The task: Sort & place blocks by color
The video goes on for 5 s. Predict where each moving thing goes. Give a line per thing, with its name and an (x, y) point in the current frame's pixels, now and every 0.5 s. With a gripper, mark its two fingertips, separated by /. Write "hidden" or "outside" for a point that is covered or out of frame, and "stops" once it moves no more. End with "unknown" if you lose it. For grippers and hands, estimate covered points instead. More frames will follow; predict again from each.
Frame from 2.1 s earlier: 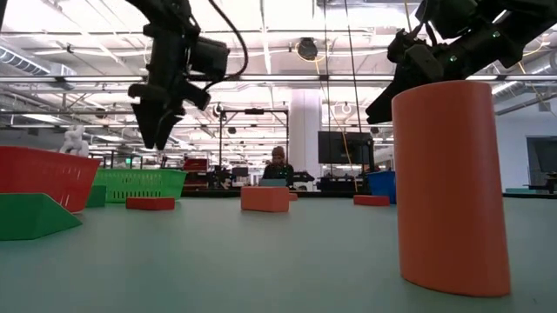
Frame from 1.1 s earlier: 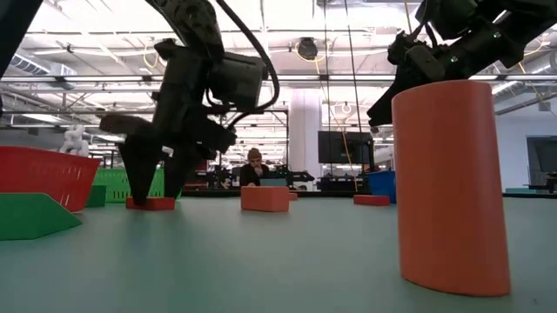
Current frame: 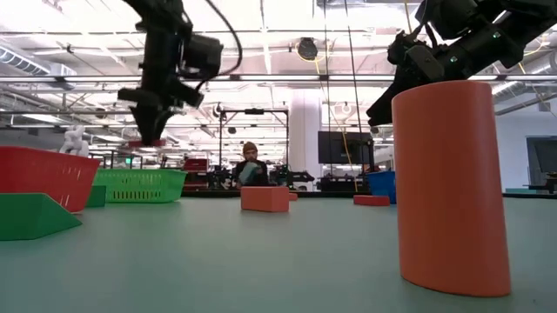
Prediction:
flat red block: (372, 200) (372, 200) (372, 200) (372, 200) (372, 200) (372, 200) (370, 200) (356, 193) (319, 156) (306, 128) (292, 122)
robot's left gripper: (153, 147)/(148, 148) (153, 162)/(140, 166) (169, 144)/(158, 149) (254, 113)/(255, 112) (274, 115)/(278, 114) (273, 120)/(277, 119) (272, 121)/(275, 121) (274, 120)/(277, 119) (275, 120)/(277, 119) (283, 107)/(277, 120) (284, 106)/(274, 129)
robot's right gripper: (367, 113)/(369, 121) (367, 117)/(372, 123) (359, 108)/(366, 111) (366, 140)/(375, 143) (378, 178)/(389, 174) (366, 195)/(384, 189) (367, 202)/(385, 197) (370, 201)/(378, 198) (329, 161)/(334, 157) (316, 137)/(320, 134) (300, 126)/(304, 129)

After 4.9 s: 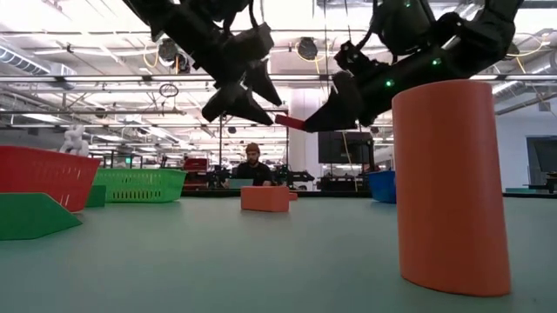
flat red block: (292, 123) (290, 122) (288, 118) (232, 116) (164, 143) hidden hidden hidden hidden hidden hidden
robot's left gripper: (281, 105)/(273, 124) (296, 110)/(287, 132) (284, 122)/(282, 127) (227, 122)/(225, 126) (147, 153)/(146, 155) (151, 154)/(148, 159) (191, 137)/(189, 141) (241, 111)/(238, 105) (271, 85)/(270, 71) (271, 71)/(273, 55) (270, 72)/(274, 56)
robot's right gripper: (303, 127)/(307, 129) (298, 124)/(302, 129) (297, 121)/(302, 127) (307, 140)/(317, 144) (308, 140)/(318, 144) (310, 143)/(319, 147) (316, 155)/(322, 157) (341, 155)/(338, 159) (448, 125)/(408, 140) (481, 178)/(426, 180) (457, 199)/(411, 192)

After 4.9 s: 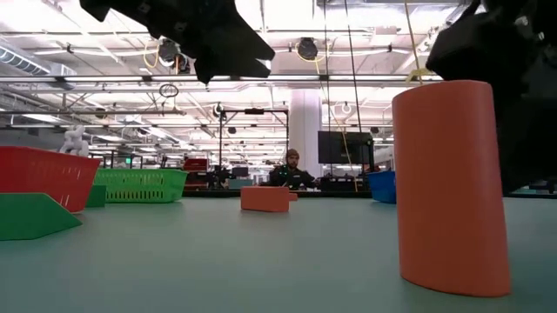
red cube: hidden hidden (347, 114) (298, 69) (298, 66) (297, 70) (311, 174) (315, 200) stops
robot's left gripper: (270, 72)/(274, 56) (270, 72)/(274, 56) (272, 68)/(275, 54) (270, 57)/(271, 50) (289, 75)/(296, 69) (291, 81)/(294, 78) (286, 80)/(286, 80) (284, 99)/(287, 95) (318, 155)/(335, 149) (313, 179)/(331, 179) (306, 197)/(326, 198)
robot's right gripper: (461, 202)/(412, 194) (441, 198)/(417, 194) (343, 85)/(333, 84) (305, 68)/(304, 68) (304, 66)/(304, 66) (303, 65)/(303, 67) (304, 82)/(308, 81) (318, 93)/(324, 86) (334, 31)/(343, 32) (336, 46)/(344, 45) (336, 47)/(344, 46)

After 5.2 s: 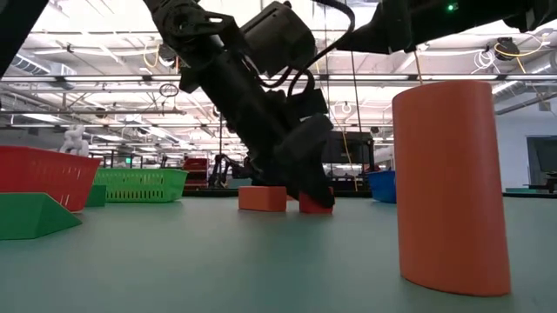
red cube: (315, 200) (286, 163) (219, 135) (158, 148) hidden hidden hidden hidden hidden hidden hidden
orange rectangular block: (262, 198) (256, 199) (256, 199) (256, 199) (256, 199) (256, 199) (258, 198) (271, 196) (291, 200) stops
robot's left gripper: (310, 203)/(330, 207) (316, 188)/(324, 189) (208, 130)/(212, 133) (145, 169)/(151, 174) (159, 152)/(176, 160) (243, 126)/(237, 133) (266, 178)/(256, 187) (228, 204)/(211, 208) (260, 181)/(254, 185) (280, 176)/(300, 162) (278, 206)/(301, 195)
robot's right gripper: (336, 47)/(344, 46) (337, 51)/(344, 49) (339, 58)/(346, 56) (340, 65)/(347, 63) (340, 65)/(347, 63) (341, 67)/(348, 65) (341, 66)/(347, 63) (341, 70)/(347, 66) (341, 71)/(347, 67) stops

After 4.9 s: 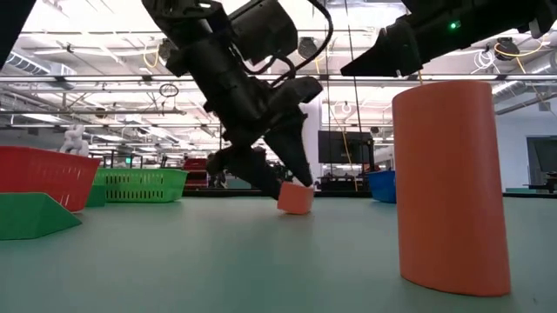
orange rectangular block: (295, 198) (291, 200) (264, 200) (163, 198) (158, 198) (159, 198) (162, 198) (159, 172) (116, 117) (57, 93) hidden
robot's left gripper: (281, 205)/(305, 192) (267, 208)/(289, 199) (227, 216)/(246, 207) (184, 163)/(198, 156) (170, 166)/(157, 167) (164, 183)/(146, 189) (171, 204)/(152, 212) (174, 190)/(166, 193) (139, 107)/(130, 104) (41, 122)/(21, 119) (63, 130)/(20, 127)

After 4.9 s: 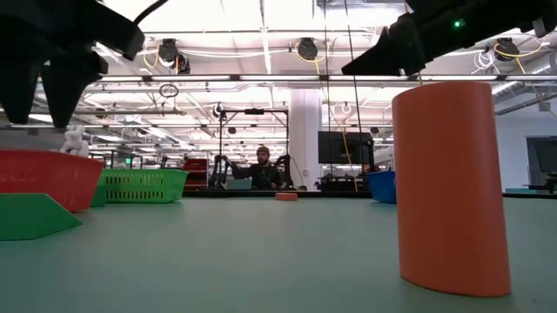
orange cylinder: (449, 188) (449, 188) (449, 188) (449, 188) (449, 188) (449, 188) (449, 188) (438, 183) (428, 131) (287, 75) (108, 78)
robot's left gripper: (60, 129)/(15, 126) (83, 117)/(59, 108) (211, 68)/(208, 49) (258, 35)/(248, 4) outside (418, 86)/outside (426, 156)/(515, 112) (455, 151)/(494, 134) (464, 124)/(496, 104) (298, 62)/(303, 52) (129, 76)/(130, 75)
robot's right gripper: (343, 71)/(349, 68) (343, 72)/(349, 68) (344, 74)/(350, 72) (420, 62)/(387, 83) (486, 77)/(436, 100) (515, 84)/(459, 112) (504, 86)/(453, 112) (496, 88)/(448, 113) (473, 92)/(434, 113) (472, 87)/(432, 106) (471, 82)/(431, 103)

